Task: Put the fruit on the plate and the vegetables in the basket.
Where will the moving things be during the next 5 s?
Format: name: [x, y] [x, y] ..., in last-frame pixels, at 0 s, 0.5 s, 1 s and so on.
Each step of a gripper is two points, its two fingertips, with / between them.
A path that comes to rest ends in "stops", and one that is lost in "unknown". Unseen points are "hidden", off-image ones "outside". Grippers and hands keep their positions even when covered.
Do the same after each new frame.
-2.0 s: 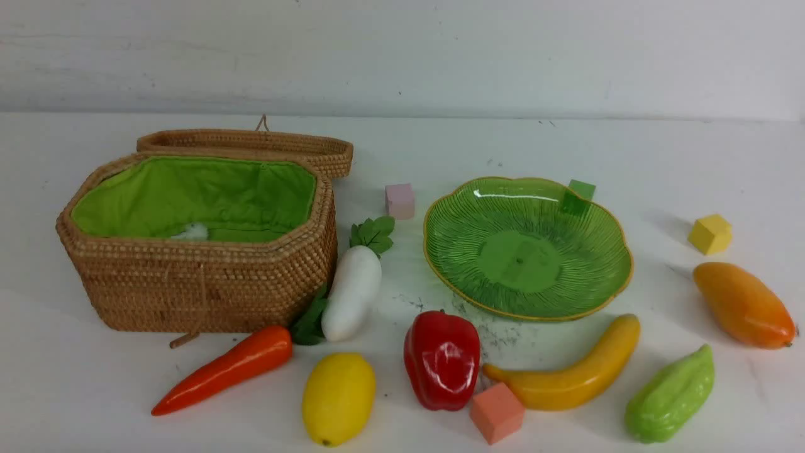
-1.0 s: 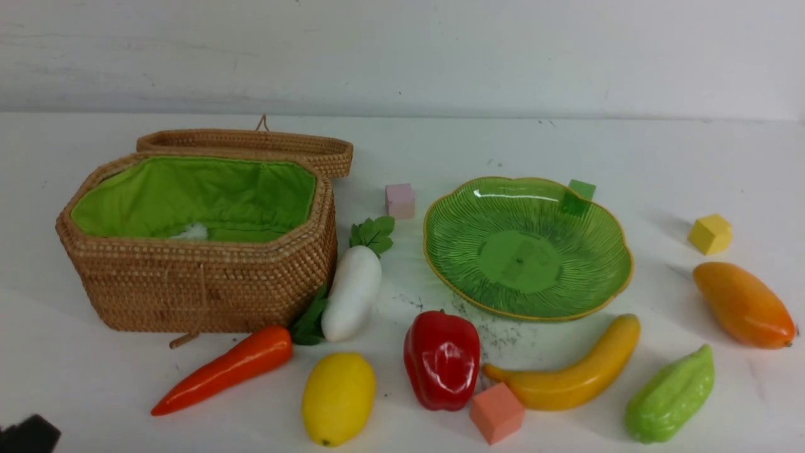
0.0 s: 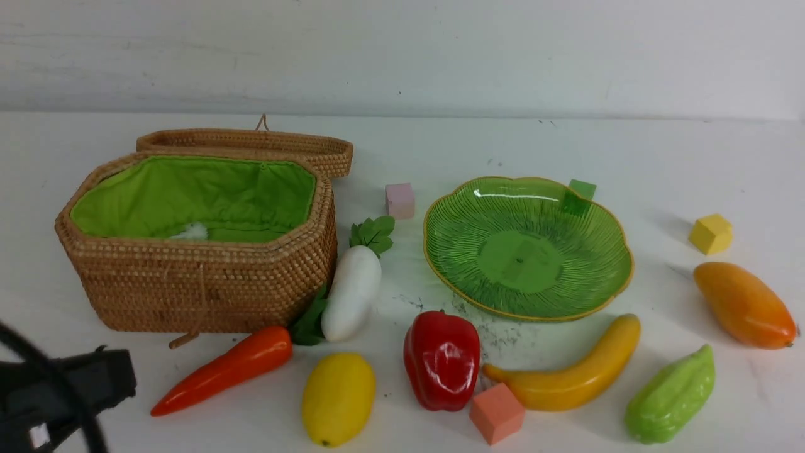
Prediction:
orange carrot with green leaves: [234, 365] [234, 365] [234, 365] [234, 365] [238, 369] [250, 373] [262, 390] [226, 221] [198, 143] [211, 166] hidden
yellow lemon: [338, 398] [338, 398] [338, 398] [338, 398] [338, 398] [338, 398] [362, 420] hidden hidden hidden hidden
robot's left gripper: [125, 373]/[125, 373] [172, 396]/[172, 396] [219, 440]/[220, 441] [199, 372]/[235, 415] [196, 362]/[224, 407] [205, 374]/[231, 414] [211, 401]/[224, 429] [159, 259]/[179, 293] [119, 136]/[133, 168] [142, 136]/[158, 188] [149, 144]/[175, 166]

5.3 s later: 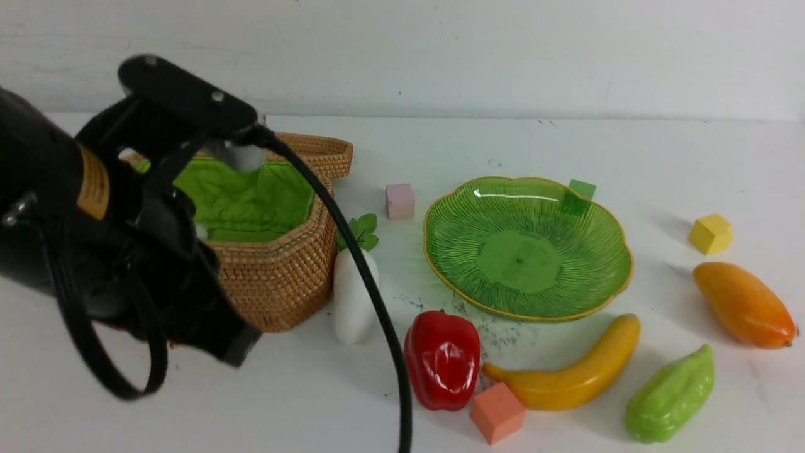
yellow lemon: hidden hidden hidden hidden hidden hidden hidden hidden hidden [531, 191] [516, 218]
robot's left gripper: [205, 301]/[206, 301] outside outside outside outside outside outside outside [395, 307]/[444, 369] [504, 174]/[553, 210] [499, 202]/[543, 238]

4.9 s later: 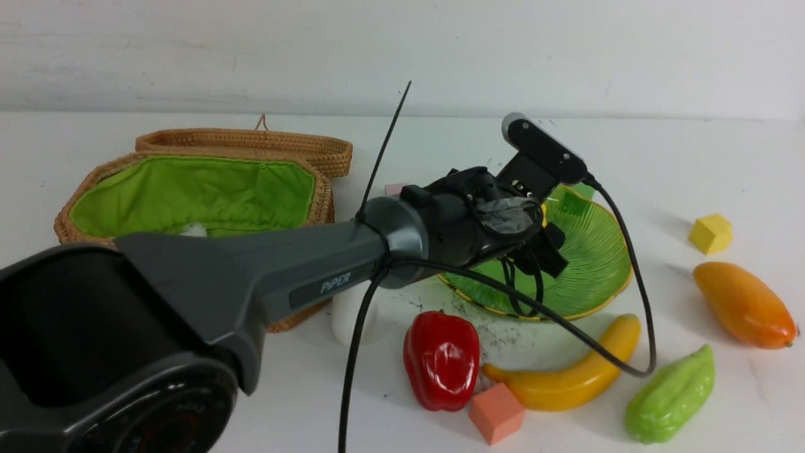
yellow lemon: [519, 216] [500, 224] [480, 212] stops
robot's left gripper: [499, 204]/[541, 238] [501, 188]/[546, 223] [493, 189]/[493, 189] [369, 343]/[369, 343] [337, 305]/[367, 310] [318, 298]/[374, 309] [334, 305]/[386, 318] [336, 294]/[386, 306] [344, 296]/[387, 307] [343, 296]/[386, 306] [370, 251]/[417, 270]

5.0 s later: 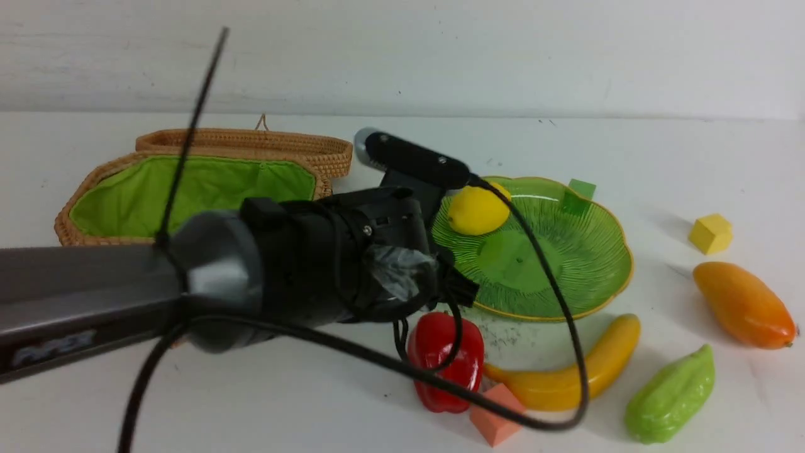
white radish with green leaves: hidden [307, 122] [199, 180] [210, 204] hidden hidden [215, 232] stops
robot's left gripper: [370, 251]/[417, 270] [247, 126]/[281, 175] [164, 170]/[179, 215] [153, 153]/[176, 205] [243, 173]/[258, 177] [413, 398]/[434, 406] [422, 368]/[498, 386] [413, 367]/[483, 383] [422, 366]/[487, 381] [415, 349]/[467, 366] [405, 340]/[456, 359]

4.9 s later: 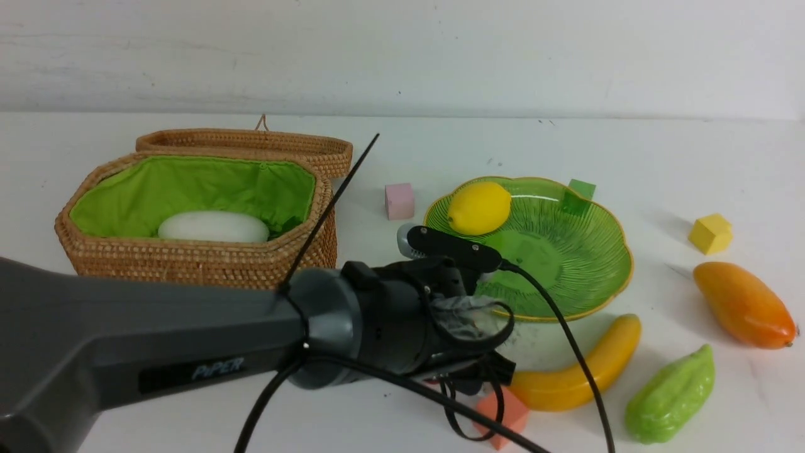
red bell pepper: hidden hidden [230, 161] [190, 187] [201, 229] stops
light green gourd: [670, 396] [670, 396] [670, 396] [670, 396] [670, 396] [670, 396] [670, 396] [678, 399] [672, 380] [644, 329] [280, 138]
robot's left gripper: [408, 344]/[459, 362] [377, 282]/[433, 311] [166, 166]/[207, 206] [145, 173]/[181, 212] [147, 130]/[197, 162] [247, 253]/[247, 253] [132, 339]/[132, 339] [126, 335]/[126, 335] [126, 332]/[126, 332] [113, 325]/[114, 325] outside
robot's right gripper: outside outside outside outside outside [775, 328]/[802, 311] [680, 340]/[713, 338] [664, 357]/[720, 372] [633, 401]/[685, 415] [640, 384]/[693, 390] [242, 153]/[282, 130]

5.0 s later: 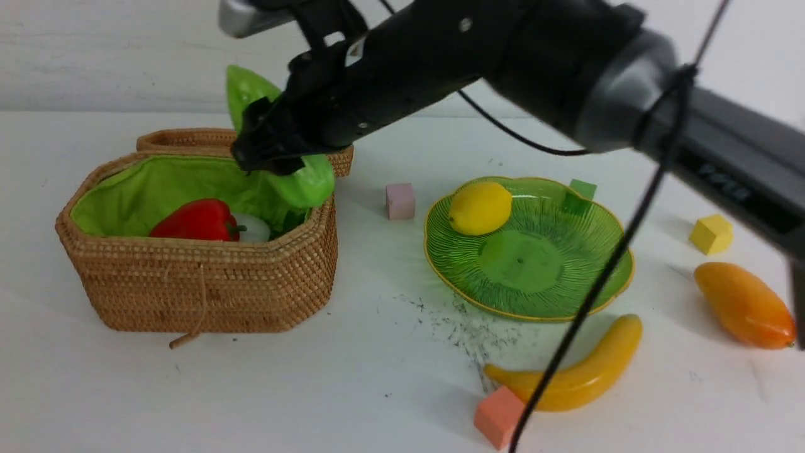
light green gourd: [280, 138] [258, 214] stops
yellow banana: [574, 375] [574, 375] [574, 375] [574, 375] [576, 381] [580, 389] [591, 358] [592, 278] [541, 261] [532, 268] [532, 268]
salmon orange cube: [501, 418] [501, 418] [501, 418] [501, 418] [504, 427] [507, 439] [509, 447] stops
robot's left gripper: outside outside [56, 305]/[56, 305] [95, 327]/[95, 327] [104, 316]/[105, 317] [111, 328]/[112, 329] [110, 338]/[112, 340] [115, 308]/[117, 310] [118, 302]/[121, 305] [117, 310]/[121, 314] [125, 330]/[129, 335]
robot's right gripper: [242, 153]/[282, 130] [199, 172]/[255, 140] [376, 114]/[381, 111] [685, 330]/[694, 330] [579, 346]/[642, 375] [582, 356]/[616, 372] [608, 346]/[639, 361] [590, 205]/[619, 219] [542, 216]/[579, 231] [646, 206]/[672, 202] [750, 289]/[788, 288]

